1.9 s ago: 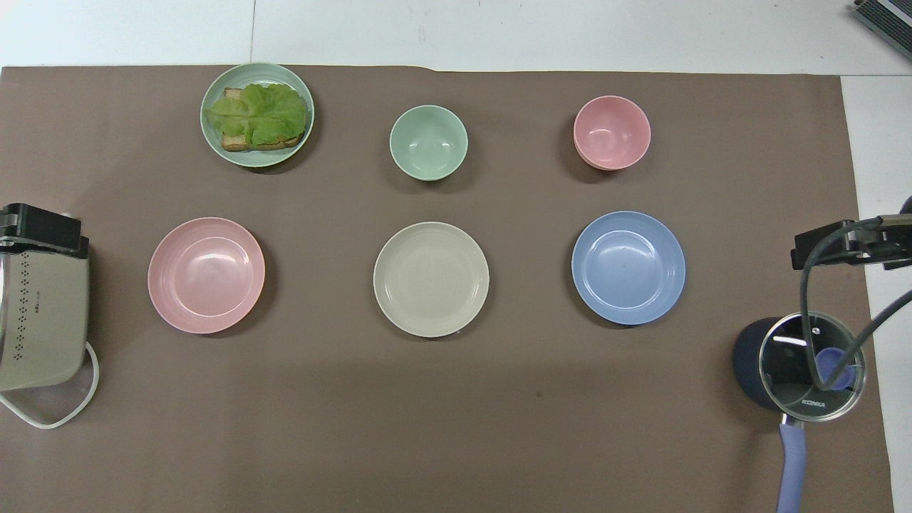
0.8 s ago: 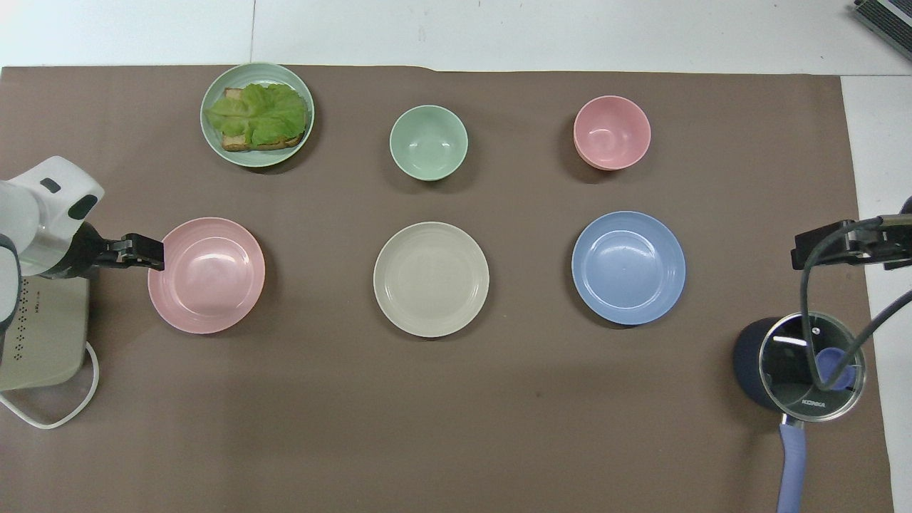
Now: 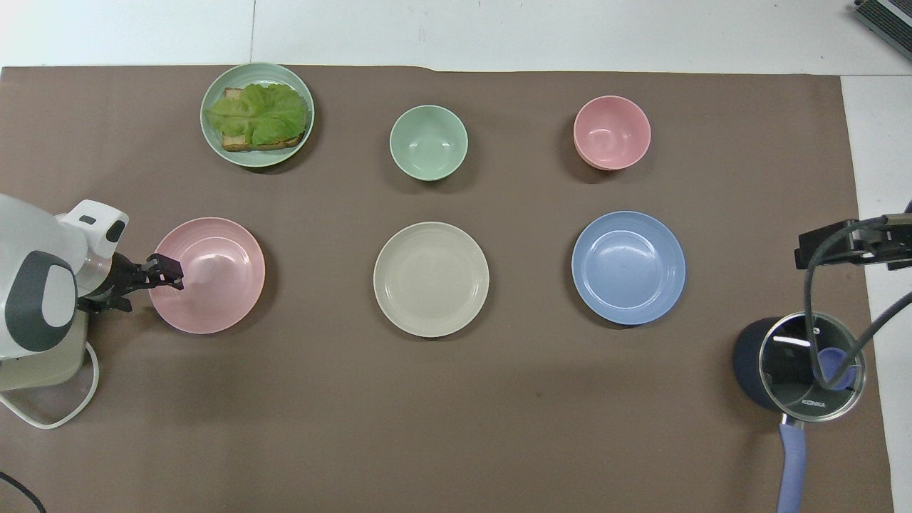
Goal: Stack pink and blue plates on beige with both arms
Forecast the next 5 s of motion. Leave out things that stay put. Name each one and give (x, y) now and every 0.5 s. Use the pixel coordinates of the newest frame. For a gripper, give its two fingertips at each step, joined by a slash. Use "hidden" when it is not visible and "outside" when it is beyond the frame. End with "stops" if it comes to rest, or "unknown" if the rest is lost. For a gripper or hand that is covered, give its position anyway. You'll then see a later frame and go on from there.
pink plate: (207, 275) (207, 275) (219, 270) (315, 266) (392, 265) (423, 275) stops
robot's left gripper: (176, 282)/(127, 303) (164, 297)/(155, 301) (148, 287)/(146, 288) (248, 276)/(245, 277) (338, 278)/(336, 279) (374, 290)/(372, 291) (388, 279)/(349, 290) (274, 241)/(215, 255) (131, 225)/(58, 228) (101, 220)/(19, 221) (101, 222)/(19, 223)
robot's right gripper: (891, 260)/(804, 259) (897, 261)/(810, 259) (901, 261)/(815, 258) (902, 261)/(816, 258) (903, 261)/(816, 258) (903, 261)/(816, 258) (907, 262)/(820, 258) (907, 262)/(820, 258) (907, 262)/(820, 258) (905, 248)/(819, 245) (851, 232)/(776, 229)

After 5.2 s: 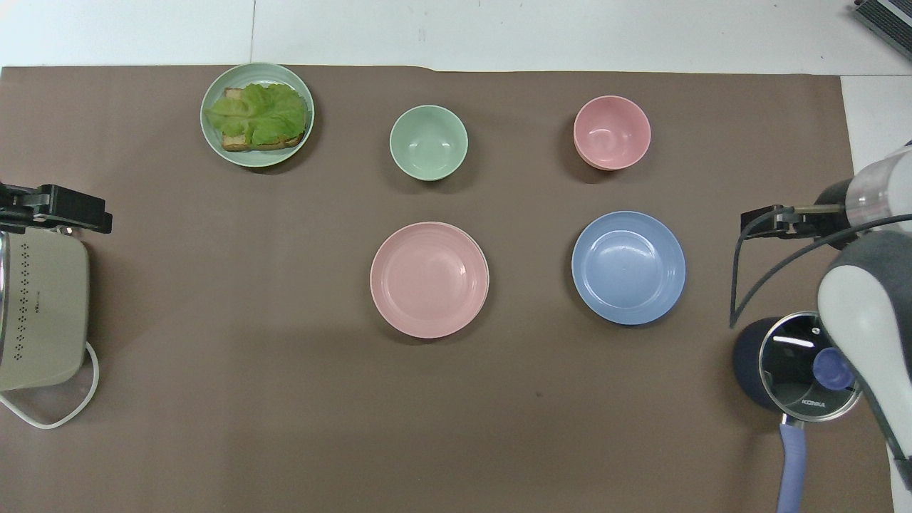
blue plate: (628, 268) (628, 268) (628, 268) (628, 268) (627, 267) (598, 264) (546, 263) (468, 270) (434, 277) stops
robot's right gripper: (811, 234)/(743, 232) (742, 248)/(688, 248) (709, 255)/(669, 256) (691, 260)/(665, 260) (676, 260)/(674, 260) (673, 253)/(671, 253) (599, 258)/(597, 258) (523, 272)/(521, 272) (489, 283)/(486, 282) (485, 285)/(483, 284) (499, 286)/(464, 277)

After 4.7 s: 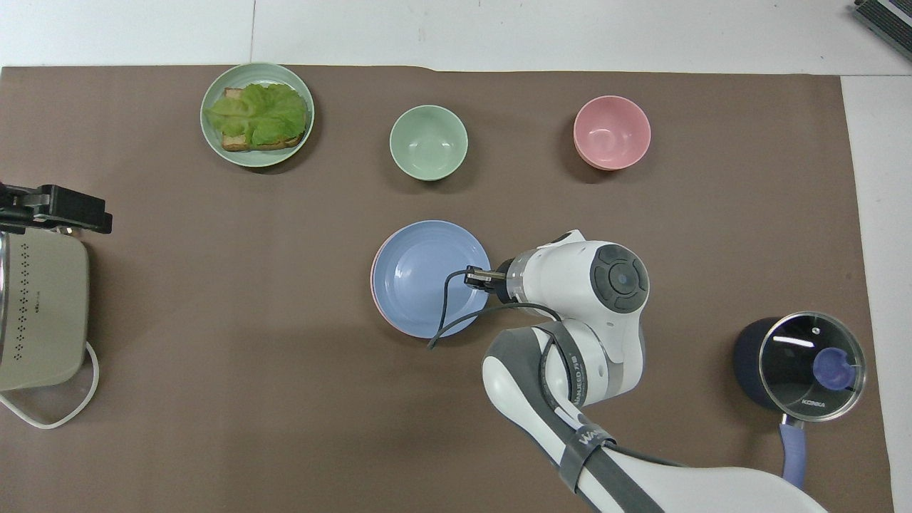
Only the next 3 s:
robot's right gripper: (490, 286)/(478, 283) (505, 286)/(459, 275) (628, 258)/(572, 248) (800, 245)/(734, 227) (874, 238)/(792, 223) stops

